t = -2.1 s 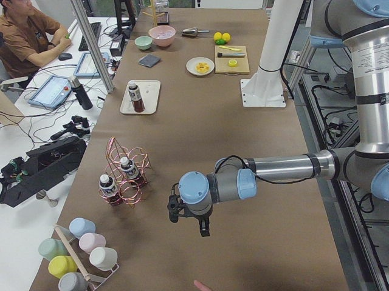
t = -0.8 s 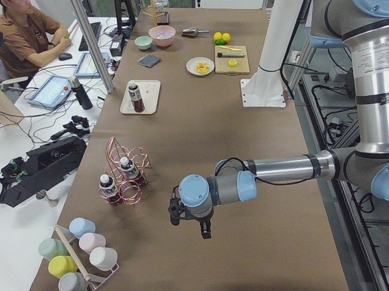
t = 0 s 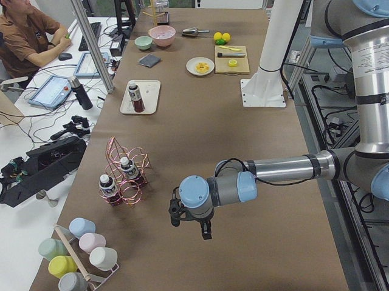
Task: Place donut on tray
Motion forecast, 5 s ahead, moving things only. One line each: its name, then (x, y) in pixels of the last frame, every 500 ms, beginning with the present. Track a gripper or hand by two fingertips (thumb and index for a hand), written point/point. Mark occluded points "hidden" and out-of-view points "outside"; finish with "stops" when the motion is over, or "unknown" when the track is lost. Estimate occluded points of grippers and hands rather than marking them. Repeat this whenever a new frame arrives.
left gripper (far arm): outside outside outside outside (194, 13)/(194, 11) (194, 29)/(195, 26) (195, 44)/(195, 42) (197, 55)/(197, 52) (199, 60)/(199, 57) (199, 61)/(199, 60) (197, 58)/(197, 57)
right gripper (near arm): (207, 239)/(206, 232) (209, 240)/(207, 233) (210, 240)/(209, 234) (212, 241)/(211, 235) (215, 243)/(213, 236) stops
hand of seated person on the left: (49, 46)/(49, 50) (49, 46)/(49, 50) (49, 46)/(49, 50) (49, 46)/(49, 50) (49, 46)/(49, 50) (49, 46)/(49, 50) (49, 46)/(49, 50) (49, 46)/(49, 50) (59, 40)/(62, 42) (77, 29)/(82, 28) (61, 33)/(65, 33)

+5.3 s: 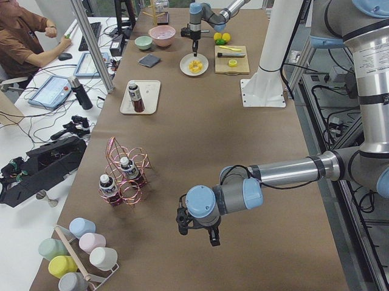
white plate with yellow donut: (194, 65) (178, 71) (162, 77) (148, 83) (143, 89) (140, 93) stops
left gripper (far arm): (195, 56)/(195, 55) (183, 63)/(183, 62) (170, 70)/(171, 69) (159, 77)/(161, 76) (154, 82)/(157, 82) (153, 82)/(156, 82) (157, 72)/(163, 70) (161, 62)/(169, 58) (169, 49)/(177, 45) (182, 32)/(185, 30) (190, 21)/(191, 19)
hand of seated person on the left: (51, 35)/(54, 36) (50, 39)/(52, 41) (49, 43)/(51, 46) (49, 46)/(49, 50) stops

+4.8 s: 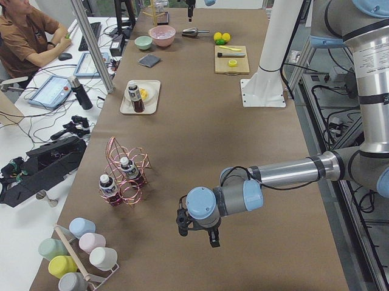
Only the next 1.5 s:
left gripper (far arm): (190, 22)/(191, 20) (192, 18)/(193, 17) (194, 15)/(194, 13) (196, 12)/(196, 10)

